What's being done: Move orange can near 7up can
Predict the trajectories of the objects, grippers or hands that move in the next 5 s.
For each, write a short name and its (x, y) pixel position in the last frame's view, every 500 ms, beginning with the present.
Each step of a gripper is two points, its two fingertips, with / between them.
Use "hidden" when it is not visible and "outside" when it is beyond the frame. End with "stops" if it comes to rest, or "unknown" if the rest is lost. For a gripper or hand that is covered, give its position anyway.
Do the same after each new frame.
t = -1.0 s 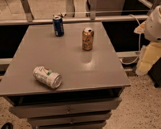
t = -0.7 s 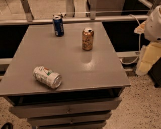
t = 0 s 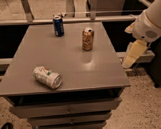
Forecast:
orange can: (88, 39) (88, 39) (88, 39) (88, 39) (88, 39) (87, 39) (90, 38) (90, 39) (86, 48) (81, 53) (78, 58)
robot gripper: (125, 66)/(126, 30) (114, 59)/(118, 29) (102, 52)/(110, 28) (92, 49)/(101, 29) (83, 49)/(90, 30) (80, 45)/(84, 34) (82, 40)/(84, 34) (82, 42)/(84, 34) (78, 51)/(80, 42) (74, 56)/(75, 47) (70, 62)/(70, 52)

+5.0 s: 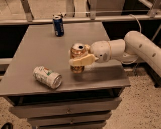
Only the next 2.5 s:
orange can: (78, 58) (74, 63) (73, 65) (72, 67) stops
robot gripper: (70, 62)/(70, 52) (66, 68)/(66, 56) (65, 71)/(64, 58) (65, 74)/(64, 60) (69, 77)/(67, 57) (76, 79)/(72, 52)

